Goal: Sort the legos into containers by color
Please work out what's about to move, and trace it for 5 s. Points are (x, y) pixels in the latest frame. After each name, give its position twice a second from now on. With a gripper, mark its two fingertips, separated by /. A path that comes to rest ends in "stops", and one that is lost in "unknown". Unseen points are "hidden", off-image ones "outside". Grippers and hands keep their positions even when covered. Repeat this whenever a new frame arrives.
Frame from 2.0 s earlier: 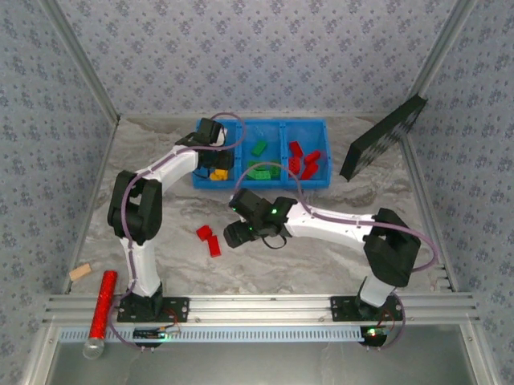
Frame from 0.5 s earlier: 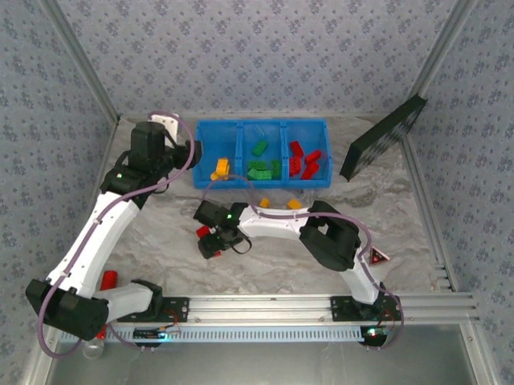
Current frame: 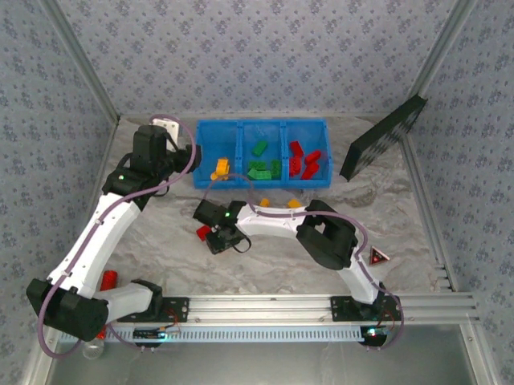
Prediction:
robot's left gripper: (172, 147)/(195, 149) (172, 148)/(195, 149) (181, 158)/(204, 160) (226, 206)/(245, 212) (244, 212)/(262, 218) (254, 206)/(271, 213) (257, 205)/(273, 211) (260, 206)/(269, 209) (259, 207)/(264, 209) (236, 177)/(242, 179) (216, 161)/(222, 161)
robot's right gripper: (217, 247)/(226, 242) (245, 241)/(252, 238) (287, 196)/(295, 194) (299, 162)/(308, 161) (300, 154)/(309, 152) (299, 154)/(312, 152) (300, 146)/(315, 145) (308, 151)/(324, 150) (307, 156)/(322, 154) (305, 160)/(320, 159) (307, 178)/(322, 176)

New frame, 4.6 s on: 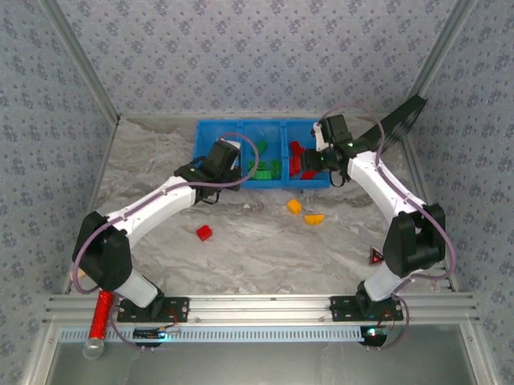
robot's left gripper: (229, 173)/(236, 174) (216, 163)/(222, 163) (217, 162)/(223, 162) (211, 162)/(224, 161) (208, 153)/(223, 152) (232, 163)/(250, 167) (264, 187)/(283, 191) (283, 199)/(302, 201) (284, 205)/(303, 206) (283, 209)/(301, 211) (286, 205)/(301, 205)
robot's right gripper: (305, 163)/(320, 162) (309, 180)/(324, 178) (310, 180)/(324, 179) (310, 180)/(325, 179) (311, 179)/(326, 177) (320, 185)/(337, 183) (328, 203)/(351, 204) (325, 203)/(348, 205) (322, 199)/(343, 201) stops

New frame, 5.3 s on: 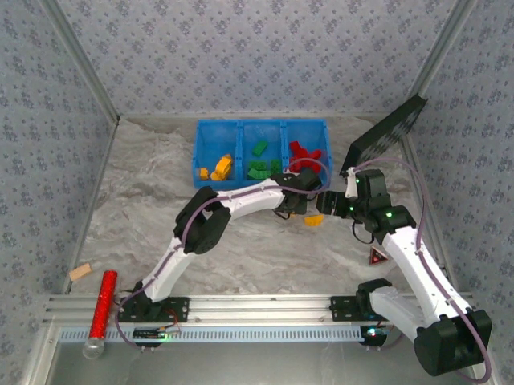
square yellow lego brick: (292, 209) (275, 204) hidden hidden (222, 149) hidden (208, 147) stops
robot's left gripper: (284, 207)/(298, 207) (268, 198)/(281, 199) (222, 147)/(236, 146) (209, 143)/(221, 140) (211, 142)/(224, 139) (211, 143)/(227, 139) (212, 126)/(230, 124) (266, 170)/(281, 183) (295, 204)/(305, 220) (313, 216)/(322, 233) (315, 217)/(322, 229)
robot's right gripper: (321, 200)/(342, 202) (321, 204)/(343, 206) (317, 203)/(339, 205) (314, 198)/(337, 200) (312, 199)/(335, 200) (314, 203)/(336, 204) (313, 217)/(336, 221) (331, 203)/(356, 212) (339, 190)/(365, 200) (343, 188)/(368, 197) (347, 186)/(372, 196)

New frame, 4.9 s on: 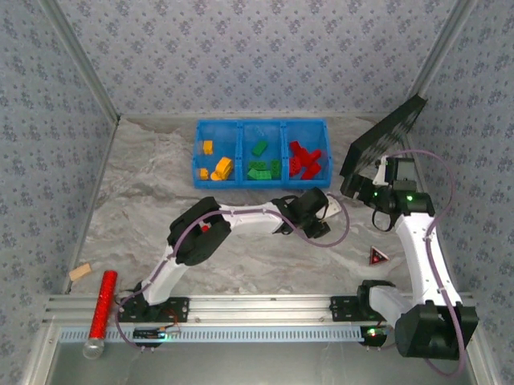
curved yellow lego brick: hidden hidden hidden (248, 151) hidden hidden hidden hidden (225, 155) stops
robot's left gripper: (317, 214)/(325, 227) (315, 219)/(320, 226) (293, 217)/(296, 221) (240, 151)/(245, 153) (220, 140)/(225, 140) (225, 150)/(230, 150) (220, 150)/(231, 151) (217, 151)/(231, 151) (201, 136)/(219, 136) (176, 144)/(197, 144) (169, 157)/(190, 156)
robot's right gripper: (347, 186)/(371, 196) (348, 185)/(372, 195) (349, 183)/(373, 194) (317, 193)/(342, 195) (259, 219)/(277, 202) (224, 239)/(236, 216) (214, 245)/(223, 222) (212, 258)/(210, 233) (210, 253)/(205, 228) (204, 244)/(199, 221) (206, 245)/(203, 230)

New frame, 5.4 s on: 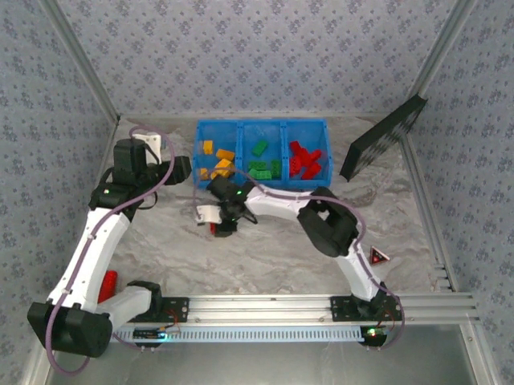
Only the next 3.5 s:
square red lego brick: (215, 228) hidden hidden hidden hidden (313, 143) stops
robot's left gripper: (165, 164)/(186, 162) (162, 165)/(184, 163) (166, 173)/(188, 170) (164, 175)/(187, 172) (139, 170)/(169, 163) (131, 203)/(159, 195) (146, 188)/(173, 185) (146, 186)/(173, 183)
robot's right gripper: (217, 232)/(217, 224) (281, 151)/(287, 145) (306, 142)/(314, 139) (303, 147)/(321, 140) (334, 151)/(366, 146) (345, 200)/(374, 202) (337, 184)/(364, 182) (341, 183)/(368, 183)

